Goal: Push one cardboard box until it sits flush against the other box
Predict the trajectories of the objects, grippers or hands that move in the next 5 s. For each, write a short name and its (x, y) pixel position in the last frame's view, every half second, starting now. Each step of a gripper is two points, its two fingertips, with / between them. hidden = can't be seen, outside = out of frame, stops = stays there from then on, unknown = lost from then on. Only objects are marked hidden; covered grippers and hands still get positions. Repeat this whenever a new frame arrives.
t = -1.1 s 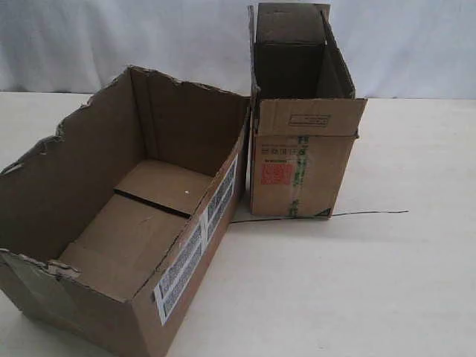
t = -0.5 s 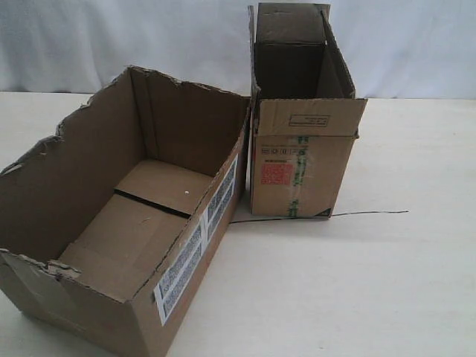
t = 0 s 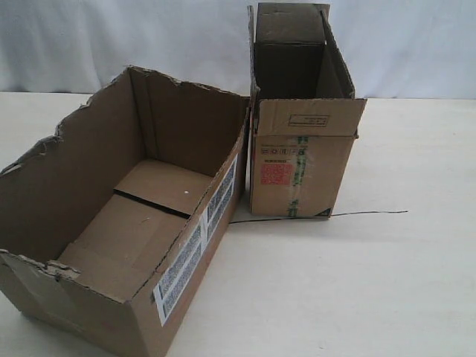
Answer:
large torn cardboard box: (126, 212) (126, 212) (126, 212) (126, 212) (134, 191) (143, 174) (149, 169) (147, 169) (155, 159) (165, 142) (169, 136)
robot's left gripper: outside outside outside (17, 332)/(17, 332) (70, 259)/(70, 259) (87, 199)/(87, 199) (81, 220)/(81, 220) (76, 247)/(76, 247) (127, 222)/(127, 222) (152, 186)/(152, 186) (161, 186)/(161, 186)

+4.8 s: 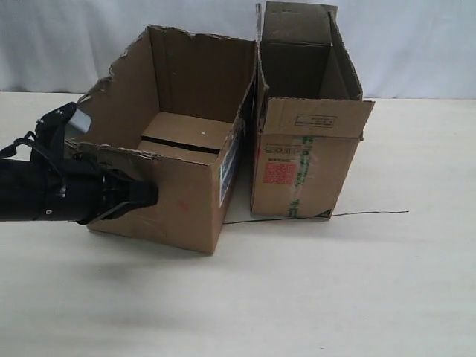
large torn cardboard box: (169, 139) (170, 130) (172, 124) (175, 120) (177, 118) stops
robot's left gripper: (159, 196)/(159, 196) (164, 173)/(164, 173) (161, 160)/(161, 160) (176, 168)/(176, 168) (175, 160)/(175, 160) (154, 88)/(154, 88) outside outside outside outside outside

